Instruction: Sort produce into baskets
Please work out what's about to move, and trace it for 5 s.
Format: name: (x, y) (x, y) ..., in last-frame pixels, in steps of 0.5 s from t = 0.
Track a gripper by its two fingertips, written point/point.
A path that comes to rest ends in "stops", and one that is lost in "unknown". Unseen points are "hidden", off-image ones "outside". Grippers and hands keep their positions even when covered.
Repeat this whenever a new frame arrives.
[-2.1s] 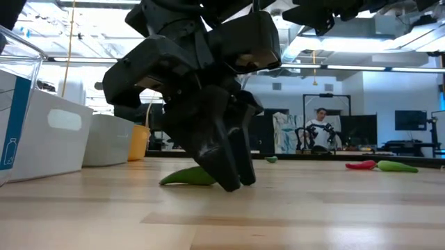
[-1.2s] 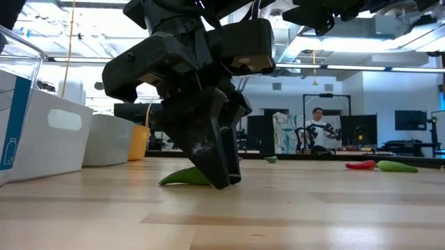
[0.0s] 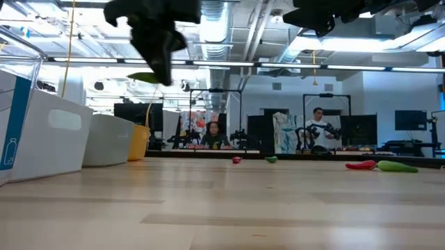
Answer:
green chili pepper: (147, 78) (99, 81) (77, 100) hidden hidden hidden hidden hidden hidden hidden hidden
red chili pepper: (362, 165) (362, 165) (362, 165) (362, 165) (362, 165) (360, 165) (355, 164) (322, 151) (269, 103) (256, 84) (255, 80)
robot's left gripper: (167, 85)/(167, 85) (119, 86)/(119, 86) (96, 112)/(94, 112) (102, 117)/(98, 118) (103, 117)/(100, 118) (104, 117)/(100, 118) (110, 115)/(107, 116) (137, 105)/(136, 103) (193, 54)/(195, 48) (235, 64)/(240, 61) (254, 66)/(260, 64)
robot's right gripper: (293, 6)/(284, 21) (286, 18)/(281, 30) (276, 53)/(279, 60) (327, 114)/(326, 116) (360, 140)/(359, 139) (374, 171)/(370, 165) (369, 169)/(368, 167) (342, 162)/(342, 162) (271, 111)/(271, 112) (260, 94)/(260, 95) (257, 89)/(257, 90)

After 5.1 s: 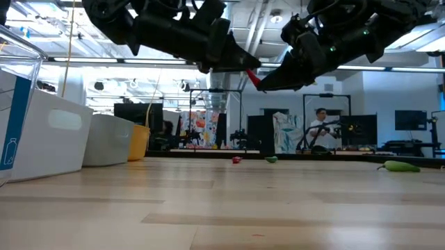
red chili pepper: (254, 79) (253, 76) (253, 76) (254, 77) (247, 79) (186, 80) hidden hidden hidden hidden hidden
robot's left gripper: (253, 67)/(259, 65) (252, 75)/(254, 75) (253, 74)/(254, 74) (253, 75)/(253, 75) (250, 80)/(251, 80) (200, 77)/(200, 77) (101, 86)/(101, 85) (95, 101)/(93, 99) (96, 107)/(91, 106) stops
robot's right gripper: (257, 89)/(257, 89) (256, 87)/(256, 87) (256, 86)/(256, 88) (261, 95)/(262, 100) (281, 122)/(280, 124) (286, 127)/(285, 129) (286, 127)/(285, 129) (317, 133)/(315, 134) (378, 147)/(376, 145) (403, 165)/(398, 161) (407, 174)/(403, 171)

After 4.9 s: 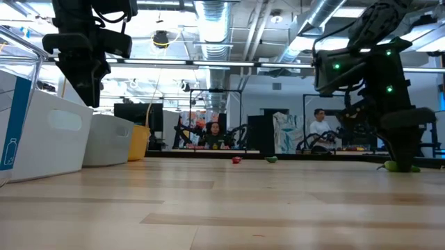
green chili pepper: (400, 167) (367, 164) (290, 133) (235, 73) (233, 69) (232, 66) (232, 65) (216, 68) (159, 79) (93, 94) hidden
robot's left gripper: (96, 107)/(91, 106) (122, 101)/(118, 99) (181, 60)/(181, 54) (220, 57)/(221, 53) (234, 55)/(236, 51) (234, 54)/(235, 53) (234, 55)/(234, 54) (231, 57)/(232, 56) (161, 73)/(161, 71) (100, 94)/(100, 92) (101, 104)/(98, 103)
robot's right gripper: (407, 174)/(403, 170) (376, 168)/(374, 167) (280, 138)/(280, 138) (231, 71)/(231, 72) (231, 71)/(231, 72) (229, 66)/(229, 67) (229, 65)/(229, 66) (233, 70)/(235, 76) (274, 97)/(274, 105) (322, 92)/(314, 111) (392, 88)/(375, 115)

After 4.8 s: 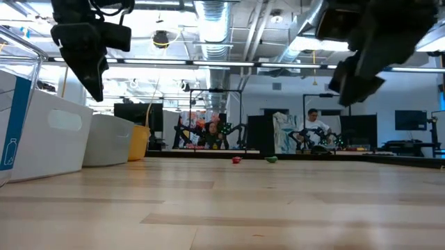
red chili pepper: hidden hidden hidden hidden hidden (397, 156) (267, 81) (229, 54) (224, 44) (224, 39) (220, 41)
robot's left gripper: (100, 101)/(98, 99) (103, 105)/(101, 103) (106, 104)/(104, 102) (107, 104)/(105, 102) (121, 100)/(119, 97) (161, 78)/(160, 73) (192, 53)/(190, 47) (219, 46)/(217, 39) (223, 38)/(222, 30) (225, 31)/(225, 23) (225, 28)/(225, 27)
robot's right gripper: (358, 81)/(342, 106) outside outside outside outside outside (245, 81)/(244, 83) (224, 58)/(224, 59) (222, 46)/(222, 47) (221, 41)/(221, 42) (221, 40)/(221, 42)

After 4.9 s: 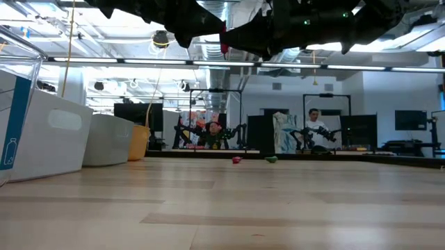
red chili pepper: (224, 38) (203, 51) (183, 65) (98, 91) hidden hidden hidden hidden hidden hidden hidden
red chili pepper: (237, 160) (237, 160) (237, 160) (237, 160) (237, 160) (237, 160) (237, 160) (236, 160) (230, 160) (226, 160) (226, 160)
robot's left gripper: (225, 28)/(225, 27) (225, 28)/(225, 27) (188, 56)/(188, 56) (97, 90)/(97, 90) (105, 104)/(103, 102) (201, 85)/(204, 81) (234, 112)/(240, 110) (242, 147)/(249, 148) (232, 158)/(239, 161) (230, 157)/(237, 160) (227, 141)/(228, 144)
robot's right gripper: (221, 40)/(221, 42) (220, 39)/(222, 45) (231, 82)/(233, 88) (236, 97)/(240, 102) (236, 97)/(240, 102) (230, 83)/(234, 87) (266, 55)/(269, 59) (274, 56)/(277, 60) (279, 71)/(281, 74) stops

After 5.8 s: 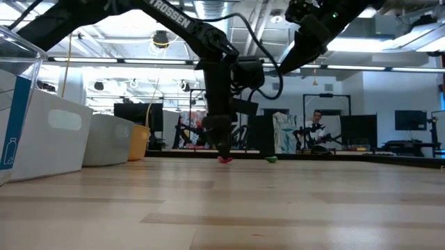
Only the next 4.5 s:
red chili pepper: (225, 160) (222, 160) (211, 158) (173, 107) (108, 101) hidden hidden hidden hidden hidden
dark green pepper: (271, 160) (271, 160) (271, 160) (271, 160) (271, 160) (271, 160) (271, 160) (271, 159) (270, 157) (262, 145)
robot's left gripper: (227, 154)/(225, 157) (225, 161)/(223, 164) (219, 160)/(218, 161) (179, 110)/(179, 110) (121, 103)/(121, 103) (79, 133)/(77, 131) (91, 135)/(90, 133) (95, 135)/(94, 133) (108, 134)/(107, 133) (139, 115)/(139, 112)
robot's right gripper: (279, 71)/(281, 74) (279, 72)/(281, 74) (279, 72)/(281, 74) (278, 73)/(281, 75) (278, 75)/(282, 77) (264, 79)/(269, 80) (262, 124)/(263, 122) (273, 158)/(269, 155) (276, 162)/(275, 160) (259, 149)/(258, 148)

